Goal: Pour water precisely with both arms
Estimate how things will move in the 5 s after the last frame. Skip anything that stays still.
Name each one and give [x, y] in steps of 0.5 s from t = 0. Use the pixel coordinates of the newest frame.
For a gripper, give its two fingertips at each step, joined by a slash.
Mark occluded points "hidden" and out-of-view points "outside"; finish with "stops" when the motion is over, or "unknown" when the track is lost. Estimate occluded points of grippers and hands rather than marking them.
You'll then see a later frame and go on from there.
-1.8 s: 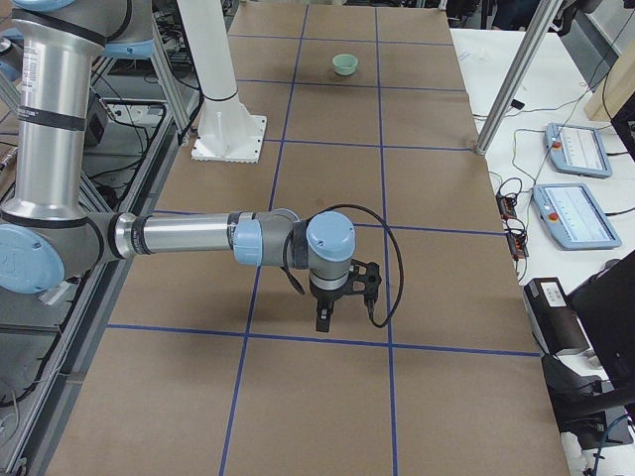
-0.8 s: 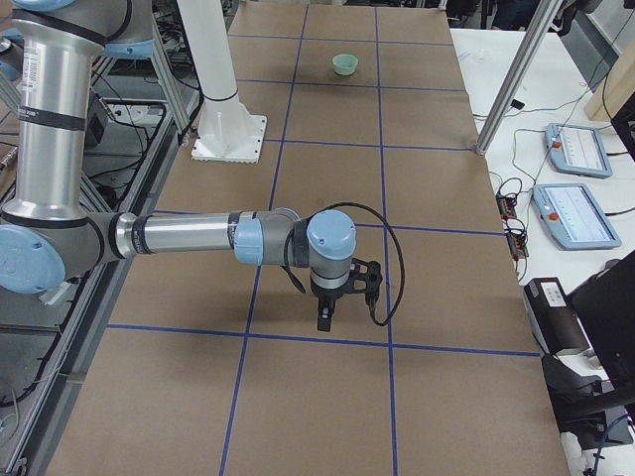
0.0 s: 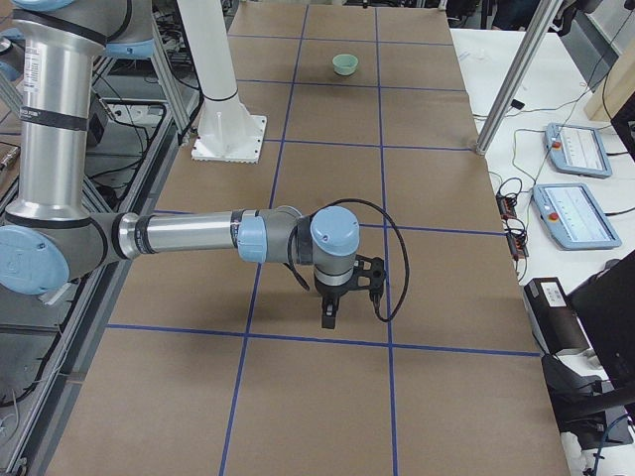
light green bowl: [345, 64] [345, 64] [345, 64] [345, 64] [345, 64] [349, 62] [355, 60] [375, 71] [366, 108] [359, 130] [356, 135]
robot's left gripper: [372, 1]/[371, 9] [365, 29]/[367, 35] [356, 45]/[358, 52] [350, 53]/[350, 60] [348, 56]/[349, 62] [348, 61]/[348, 61] [357, 55]/[357, 55] [377, 62]/[378, 62] [364, 101]/[365, 101] [354, 125]/[354, 126] [352, 129]/[353, 130]

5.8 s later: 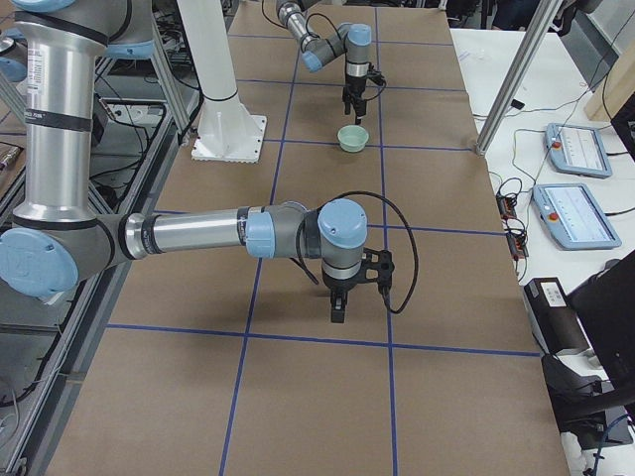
robot's left gripper: [351, 117]/[360, 126] [368, 87]/[379, 93] [372, 74]/[384, 80] [373, 68]/[386, 74] [373, 68]/[386, 74] [372, 69]/[385, 75] [370, 71]/[382, 78] stops
robot's right gripper: [340, 282]/[338, 316] [346, 274]/[345, 308] [340, 255]/[335, 288] [334, 259]/[323, 284] [324, 269]/[312, 296] [329, 256]/[317, 282] [327, 249]/[316, 273] [326, 260]/[315, 283] [326, 264]/[315, 287] [328, 259]/[319, 282] [330, 263]/[321, 285]

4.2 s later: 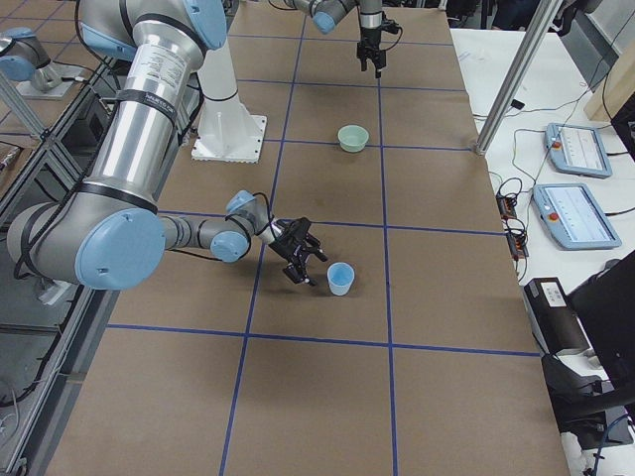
robot's right gripper: [326, 262]/[316, 285] [329, 259]/[320, 282] [331, 264]/[322, 286] [333, 268]/[323, 289] [339, 270]/[330, 292] [342, 271]/[333, 292] [343, 273]/[334, 294] [346, 272]/[337, 293] [347, 273]/[338, 294] [349, 274]/[340, 294] [353, 275]/[346, 291]

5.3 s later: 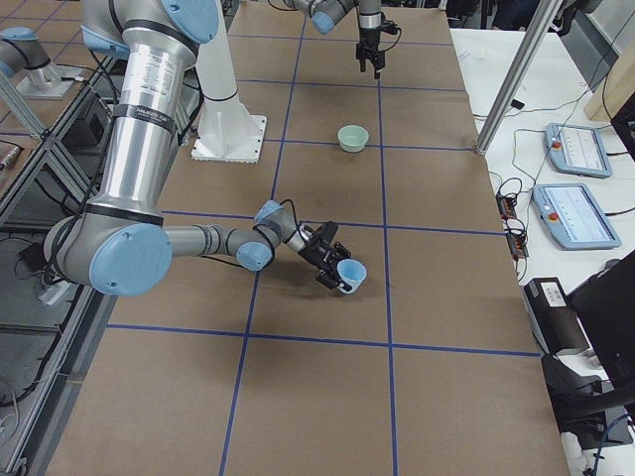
light blue cup: [350, 276] [363, 247] [372, 211] [381, 175] [376, 155] [366, 141] [357, 131] [349, 132] [344, 132] [341, 132] [337, 132]
robot's left gripper: [368, 74]/[381, 80] [369, 72]/[381, 79] [370, 72]/[381, 79] [373, 69]/[384, 75] [378, 63]/[387, 70] [375, 52]/[378, 62] stops
robot's right gripper: [359, 273]/[352, 290] [374, 261]/[372, 277] [395, 213]/[401, 227] [385, 171]/[395, 185] [371, 141]/[383, 154] [361, 130]/[373, 142] [350, 130]/[363, 140] [343, 129]/[357, 138] [339, 131]/[351, 138] [332, 132]/[345, 139] [332, 135]/[345, 141]

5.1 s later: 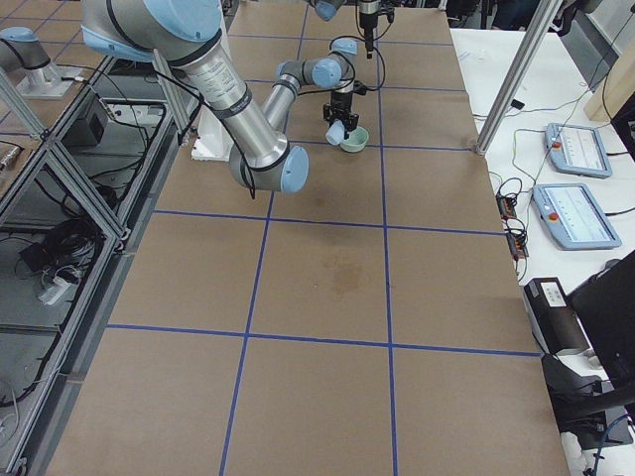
light blue cup: [336, 132] [338, 132] [340, 130] [343, 125] [347, 119] [372, 127] [395, 139] [379, 184] [363, 230] [343, 235] [335, 243]
robot's right gripper: [332, 134]/[345, 140] [331, 135]/[346, 140] [333, 134]/[347, 139] [332, 130]/[346, 135] [344, 120]/[357, 127] [376, 114]/[383, 124] [398, 137]/[397, 153] [396, 187]/[387, 206] [374, 231]/[365, 251] [352, 230]/[345, 249] [339, 247]/[333, 266]

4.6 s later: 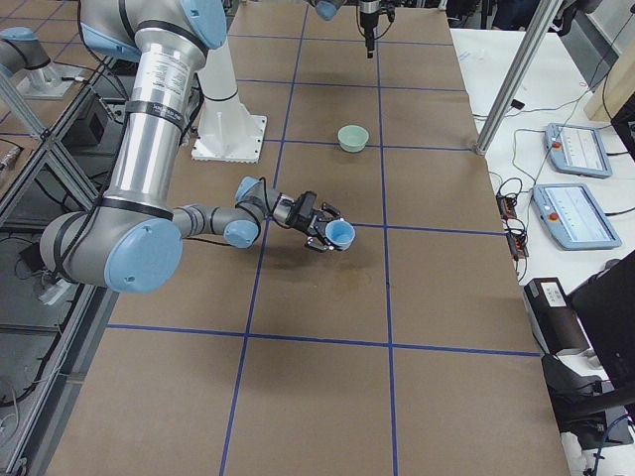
light blue cup: [339, 235] [333, 245] [328, 256] [323, 262] [323, 257] stops
robot's left gripper: [373, 48]/[374, 59] [373, 49]/[374, 59] [373, 49]/[374, 59] [373, 48]/[374, 59] [373, 49]/[374, 59] [373, 49]/[374, 59] [373, 48]/[374, 59] [373, 48]/[374, 59] [373, 48]/[374, 58] [373, 49]/[375, 59] [369, 64]/[372, 71]
robot's right gripper: [349, 231]/[342, 250] [337, 251]/[332, 269] [333, 259]/[329, 276] [332, 259]/[328, 275] [332, 252]/[328, 268] [331, 244]/[326, 266] [330, 246]/[325, 268] [327, 248]/[322, 269] [322, 239]/[318, 261] [319, 224]/[316, 246] [324, 226]/[321, 247]

